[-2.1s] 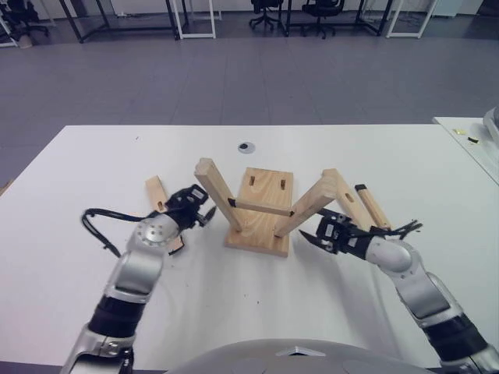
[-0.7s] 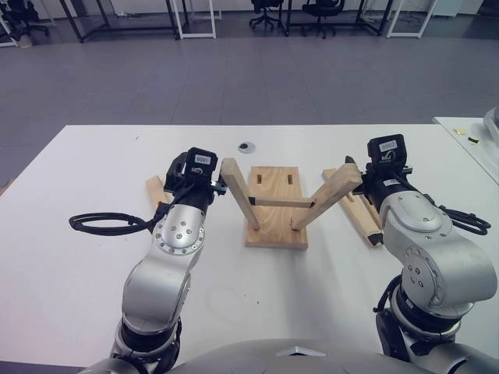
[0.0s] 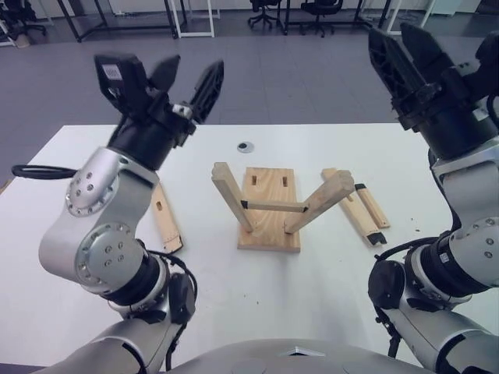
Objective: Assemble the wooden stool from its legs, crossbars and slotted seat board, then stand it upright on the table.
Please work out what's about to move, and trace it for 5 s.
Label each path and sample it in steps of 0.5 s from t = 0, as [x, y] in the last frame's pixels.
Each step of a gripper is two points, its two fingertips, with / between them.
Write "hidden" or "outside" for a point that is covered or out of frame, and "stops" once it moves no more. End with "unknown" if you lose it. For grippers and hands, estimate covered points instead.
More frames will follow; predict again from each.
wooden stool seat with two legs and crossbar: [274, 206] [281, 203] [243, 209] [239, 213] [241, 213] [243, 208] [248, 202] [274, 191] [278, 188] stops
left gripper: [179, 55]/[222, 60] [197, 75]/[235, 85] [142, 133]/[178, 137] [165, 191]/[191, 209] [182, 221]/[204, 244] [182, 190]/[204, 212] [172, 168]/[193, 188] [229, 189]/[245, 210] [208, 155]/[231, 175] [219, 158]/[243, 177] [228, 160]/[253, 178]
right gripper: [372, 28]/[402, 23] [355, 86]/[383, 82] [263, 183]/[280, 162] [305, 197]/[319, 179] [308, 199]/[314, 182] [317, 197]/[323, 177] [334, 189]/[344, 168] [314, 229]/[313, 207] [380, 195]/[400, 189] [369, 193]/[388, 188] [360, 192]/[379, 189]

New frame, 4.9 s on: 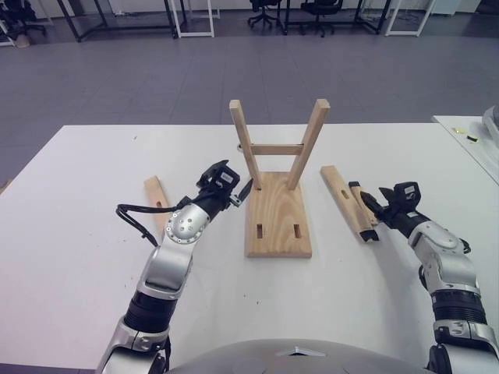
short wooden crossbar: [364, 204] [364, 204] [360, 205] [362, 204] [333, 135] [282, 48] [224, 73] [174, 101] [155, 145] [136, 190] [134, 197]
left gripper: [228, 160]/[253, 178] [228, 161]/[253, 178] [229, 161]/[254, 179] [229, 161]/[254, 177] [238, 92]/[261, 101] [240, 5]/[257, 5] [183, 32]/[196, 30] [134, 65]/[145, 61] [120, 120]/[127, 115] [105, 174]/[110, 169] [102, 183]/[107, 177]
right gripper: [360, 191]/[379, 188] [360, 198]/[378, 194] [353, 205]/[370, 201] [354, 207]/[369, 204] [330, 146]/[345, 137] [294, 70]/[314, 48] [301, 93]/[327, 67] [309, 113]/[339, 85] [316, 123]/[347, 100] [324, 133]/[355, 115] [322, 139]/[353, 121]

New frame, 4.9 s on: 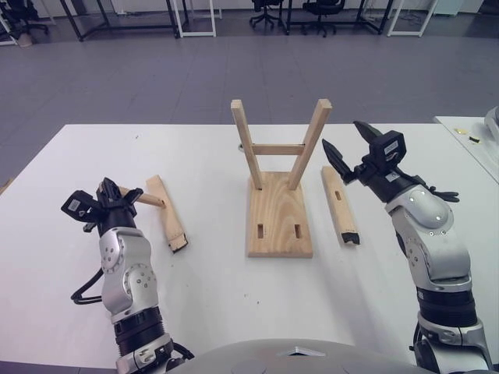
slotted wooden leg with thin black tape: [167, 214] [166, 214] [159, 218] [157, 218] [155, 221] [146, 236] [141, 245] [143, 243] [146, 243] [149, 242] [152, 235]
short wooden crossbar: [133, 196] [138, 198] [131, 201] [128, 199] [129, 200] [126, 210] [127, 217] [131, 217] [132, 216] [134, 217] [136, 209]
left gripper: [101, 182]/[106, 177] [107, 185]/[111, 180] [100, 187]/[105, 182] [97, 185]/[102, 179] [102, 185]/[109, 179] [107, 193]/[116, 188] [112, 198]/[122, 194] [116, 198]/[127, 194] [119, 207]/[140, 202] [131, 233]/[160, 232] [139, 239]/[162, 239]
right gripper: [322, 139]/[353, 121] [320, 141]/[350, 124] [319, 142]/[349, 124] [316, 144]/[346, 125] [315, 147]/[345, 128] [317, 159]/[346, 140] [317, 167]/[344, 148] [313, 170]/[340, 150] [312, 169]/[339, 149] [312, 167]/[340, 148] [319, 167]/[348, 151]

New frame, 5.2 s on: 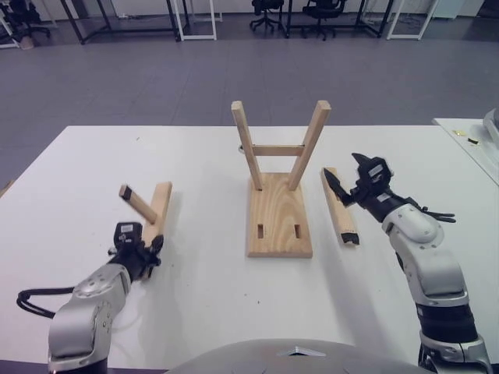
wooden stool seat with two legs and crossbar: [278, 188] [278, 188] [278, 188] [278, 188] [278, 188] [280, 184] [281, 182] stops
slotted wooden leg with thin black tape: [154, 230] [250, 33] [283, 83] [315, 134] [348, 185] [348, 185] [348, 184] [352, 171] [344, 181] [339, 184] [339, 182]
short wooden crossbar: [138, 204] [209, 2] [243, 59] [278, 116] [312, 174] [310, 178] [308, 181] [310, 170] [302, 185] [297, 192] [298, 191]
left gripper: [140, 235]/[162, 235] [221, 53]/[253, 68] [201, 86]/[233, 97] [180, 119]/[213, 125] [159, 152]/[193, 154] [166, 145]/[198, 150] [172, 141]/[203, 146] [175, 142]/[207, 148] [179, 143]/[211, 150] [182, 143]/[213, 149] [184, 141]/[215, 148]
right gripper: [324, 168]/[352, 153] [293, 0]/[309, 0] [318, 47]/[332, 46] [344, 93]/[356, 93] [369, 140]/[380, 139] [368, 142]/[381, 143] [368, 142]/[383, 145] [373, 129]/[388, 132] [356, 141]/[372, 143] [344, 147]/[361, 148] [355, 123]/[384, 123]

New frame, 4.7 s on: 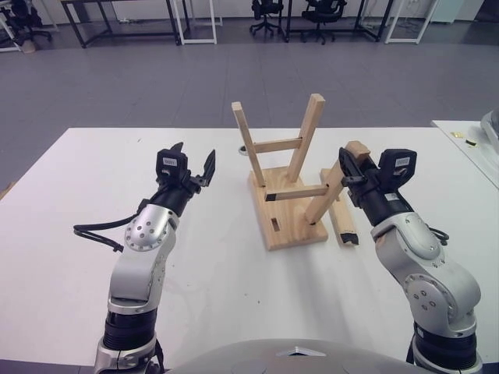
wooden stool seat with two legs and crossbar: [285, 181] [285, 178] [285, 178] [285, 178] [285, 178] [285, 178] [285, 178] [285, 178] [283, 178] [277, 178] [272, 178]
slotted wooden leg with thin black tape: [337, 183] [340, 181] [341, 181] [341, 181] [341, 181] [341, 181] [341, 181] [341, 181] [337, 181] [322, 185] [311, 187]
slotted wooden leg with black tip: [339, 206] [339, 206] [339, 206] [346, 195] [365, 145] [332, 108] [298, 70] [260, 42] [202, 127] [206, 188] [211, 185]
short wooden crossbar: [296, 192] [299, 190] [299, 190] [299, 190] [299, 190] [299, 190] [299, 190] [299, 190] [295, 190] [279, 191] [268, 191]
left gripper: [183, 142]/[214, 149] [184, 141]/[215, 148] [191, 138]/[222, 146] [199, 135]/[230, 145] [201, 106]/[232, 116] [204, 65]/[230, 72] [207, 25]/[227, 27] [186, 0]/[203, 0] [168, 92]/[179, 88] [178, 163]/[187, 159] [188, 159]/[197, 155]
right gripper: [341, 147]/[358, 148] [365, 107]/[401, 107] [347, 187]/[377, 187] [338, 208]/[364, 207] [364, 159]/[387, 154] [340, 133]/[364, 118] [317, 107]/[341, 82] [304, 104]/[331, 64] [361, 149]/[396, 121] [311, 228]/[327, 199] [316, 221]/[335, 195]

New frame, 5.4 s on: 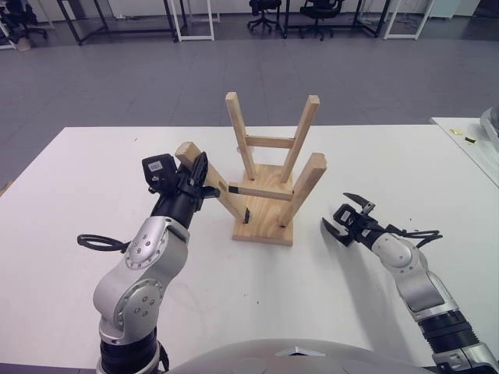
wooden stool seat with two legs and crossbar: [267, 178] [264, 177] [260, 176] [257, 175] [257, 175] [257, 173] [260, 174] [254, 174] [249, 174] stops
slotted wooden leg with thin black tape: [304, 189] [300, 188] [293, 188] [283, 189] [288, 189] [278, 186] [278, 187] [251, 191] [233, 193] stops
slotted wooden leg with black tip: [212, 182] [218, 179] [215, 177] [206, 174] [208, 175] [204, 169] [207, 168] [189, 164] [179, 161] stops
short wooden crossbar: [260, 192] [258, 191] [253, 190] [247, 189] [247, 189] [241, 185] [243, 184] [224, 185] [207, 181] stops
left gripper: [196, 155]/[205, 152] [205, 152]/[216, 150] [200, 152]/[222, 150] [187, 154]/[225, 153] [193, 18]/[233, 32] [241, 119]/[263, 134] [236, 142]/[263, 144] [222, 150]/[245, 160] [192, 119]/[217, 130] [190, 155]/[213, 162] [193, 189]/[214, 192]
right gripper: [322, 217]/[343, 193] [318, 188]/[348, 167] [322, 158]/[357, 141] [331, 128]/[371, 116] [286, 69]/[328, 51] [260, 127]/[293, 117] [301, 79]/[340, 71] [353, 72]/[393, 67] [326, 147]/[353, 134] [311, 168]/[335, 154] [306, 171]/[331, 157]

